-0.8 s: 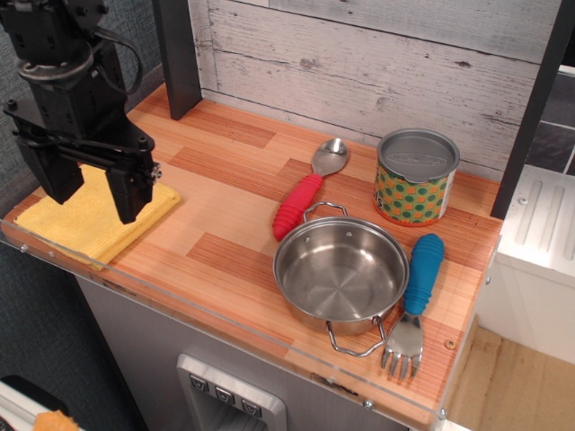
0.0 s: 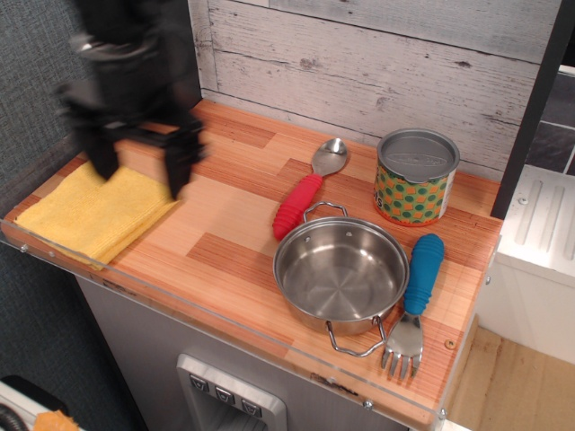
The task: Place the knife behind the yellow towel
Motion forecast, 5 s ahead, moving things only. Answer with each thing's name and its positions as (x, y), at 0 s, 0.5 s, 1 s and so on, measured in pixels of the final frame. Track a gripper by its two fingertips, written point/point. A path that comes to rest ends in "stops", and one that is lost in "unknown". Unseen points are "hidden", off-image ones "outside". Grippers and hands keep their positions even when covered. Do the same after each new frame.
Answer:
red-handled spoon: (309, 188) (309, 188) (309, 188) (309, 188) (304, 188) (299, 188) (293, 189) (254, 150) (234, 132) (217, 136) (208, 144)
black robot gripper: (106, 179)/(174, 198) (188, 147)/(251, 162) (237, 161)/(295, 175) (265, 180)/(320, 194) (270, 187)/(318, 200) (273, 192)/(311, 204) (275, 198)/(304, 207) (238, 165)/(270, 167) (227, 150)/(254, 139) (216, 154)/(238, 137) (208, 161)/(227, 142)

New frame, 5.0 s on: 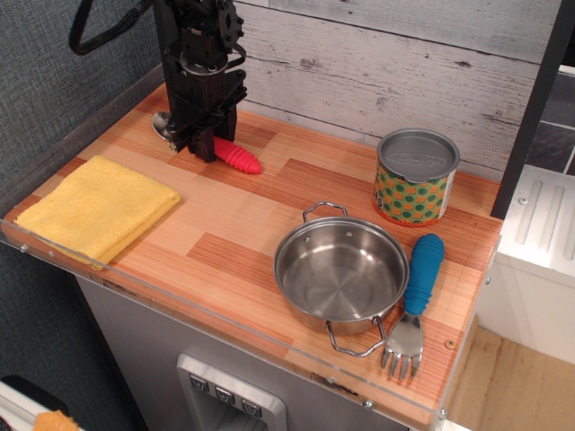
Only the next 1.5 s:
black robot gripper: (208, 161)/(227, 142) (205, 159)/(234, 136) (194, 142)/(235, 117) (188, 116)/(238, 94)

